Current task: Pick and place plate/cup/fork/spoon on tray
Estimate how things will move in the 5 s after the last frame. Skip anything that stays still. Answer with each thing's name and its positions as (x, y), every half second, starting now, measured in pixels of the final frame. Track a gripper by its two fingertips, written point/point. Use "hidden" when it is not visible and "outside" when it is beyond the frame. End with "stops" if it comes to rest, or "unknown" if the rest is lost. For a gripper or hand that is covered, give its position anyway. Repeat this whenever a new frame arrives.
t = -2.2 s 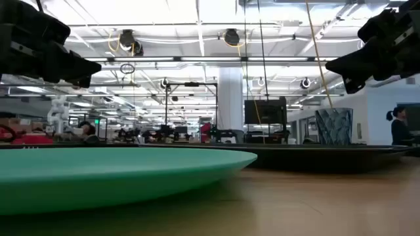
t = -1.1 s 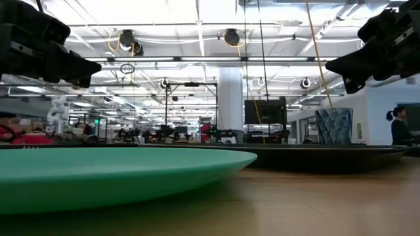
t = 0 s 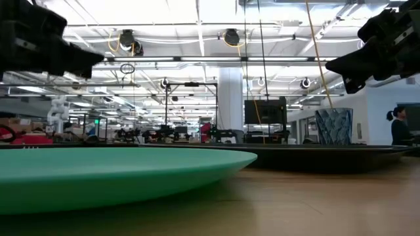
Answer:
black tray: (282, 157) (282, 157) (282, 157) (282, 157) (282, 157) (282, 157) (281, 157) (276, 157) (268, 157) (265, 157) (264, 157)
robot's left gripper: (104, 56)/(103, 56) (99, 7)/(97, 5) outside (155, 47)/(155, 46) (162, 77)/(169, 78) (161, 128)/(172, 128) (166, 146)/(177, 147) (162, 150)/(169, 151) (154, 153)/(158, 153) (118, 151)/(122, 151) (106, 147)/(111, 148)
robot's right gripper: (329, 74)/(329, 74) (326, 52)/(326, 52) (326, 21)/(326, 22) (313, 27)/(312, 37) (300, 65)/(302, 70) (299, 63)/(302, 68) (299, 62)/(301, 65) (299, 65)/(301, 68) (299, 66)/(302, 69) (299, 67)/(302, 69) (298, 57)/(302, 56)

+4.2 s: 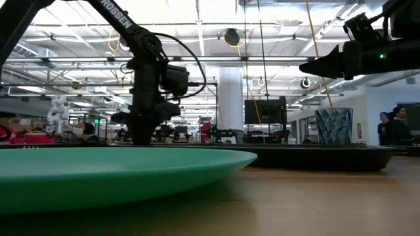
green plate: (108, 177) (104, 180) (100, 183) stops
robot's left gripper: (133, 153)/(136, 153) (112, 150)/(116, 150) (107, 145)/(112, 145) (123, 150)/(133, 148) (129, 122)/(134, 119) (195, 94)/(192, 96) (219, 117)/(217, 119) (216, 135)/(215, 136) (216, 139)/(214, 142) (209, 144)/(208, 146) (197, 145)/(196, 145)
robot's right gripper: (299, 66)/(302, 69) (299, 63)/(301, 64) (297, 56)/(301, 56) (297, 64)/(300, 65) (298, 76)/(300, 79) (299, 83)/(305, 85) (307, 105)/(311, 109) (309, 103)/(311, 109) (310, 104)/(311, 110) (310, 106)/(312, 111) (312, 108)/(313, 114)

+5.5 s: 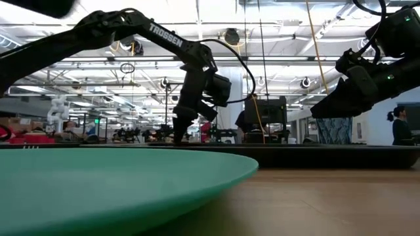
green plate: (105, 189) (109, 190) (110, 190) (104, 189) (104, 189) (104, 189) (104, 189) (98, 188) (83, 184) (67, 172) (62, 167)
black tray: (258, 157) (256, 157) (254, 157) (253, 157) (253, 157) (253, 157) (253, 157) (253, 157) (253, 157) (252, 157) (246, 157)
robot's left gripper: (175, 143)/(175, 143) (168, 141)/(168, 141) (167, 140)/(166, 140) (171, 142)/(171, 142) (187, 125)/(187, 125) (200, 121)/(200, 121) (194, 140)/(195, 140) (189, 148)/(189, 149) (185, 149)/(185, 150) (173, 148)/(173, 148) (168, 146)/(167, 146)
robot's right gripper: (312, 108)/(313, 114) (314, 112)/(315, 117) (315, 114)/(317, 120) (316, 115)/(317, 120) (317, 117)/(318, 121) (320, 121)/(321, 126) (320, 120)/(320, 125) (321, 122)/(322, 127) stops

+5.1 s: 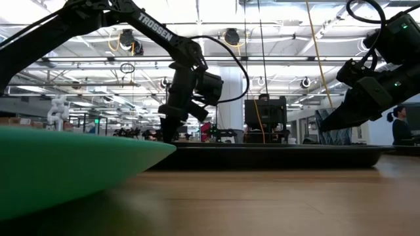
robot's left gripper: (166, 145)/(165, 146) (166, 146)/(165, 146) (167, 141)/(165, 141) (203, 95)/(205, 94) (255, 27)/(256, 20) (224, 24)/(226, 23) (197, 53)/(198, 53) (192, 65)/(193, 65) (193, 64)/(194, 64) (192, 66)/(193, 66) (191, 68)/(192, 68)
robot's right gripper: (322, 122)/(321, 127) (321, 122)/(321, 126) (320, 121)/(320, 125) (319, 120)/(320, 123) (315, 114)/(315, 117) (304, 92)/(304, 97) (301, 80)/(306, 77) (322, 97)/(328, 96) (331, 115)/(336, 112) (330, 105)/(335, 104) (330, 115)/(334, 112)

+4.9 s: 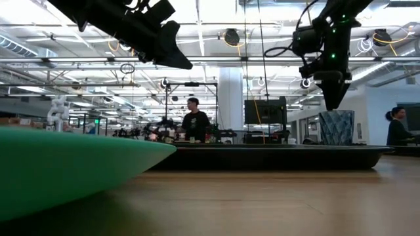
blue patterned cup: (337, 130) (344, 124) (331, 107) (299, 90) (288, 97) (286, 101) (279, 109) (275, 117) (271, 116) (272, 122) (271, 125)
robot's left gripper: (192, 67)/(193, 67) (191, 68)/(192, 68) (191, 68)/(192, 68) (191, 69)/(192, 69) (191, 69)/(192, 69) (189, 72)/(190, 72) (169, 105)/(170, 105) (157, 119)/(158, 119) (148, 133)/(149, 133) stops
robot's right gripper: (330, 111)/(335, 109) (346, 120)/(347, 119) (332, 95)/(332, 95) (297, 74)/(297, 74) (295, 86)/(295, 86) (290, 90)/(290, 90) (284, 92)/(284, 92) (278, 102)/(278, 102) (279, 99)/(279, 99) (281, 108)/(281, 108) (283, 107)/(280, 108)

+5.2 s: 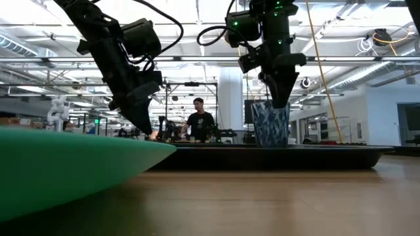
robot's left gripper: (149, 134)/(150, 133) (148, 134)/(149, 134) (148, 132)/(149, 133) (151, 129)/(153, 129) (157, 123)/(158, 123) stops
robot's right gripper: (287, 106)/(282, 106) (290, 69)/(287, 71) (327, 99)/(329, 99) (323, 123)/(335, 128) (320, 138)/(336, 144) (314, 135)/(330, 143) (318, 136)/(334, 144) (322, 143)/(332, 147) (328, 145)/(332, 147) (335, 147)/(339, 148) (339, 147)/(343, 148)

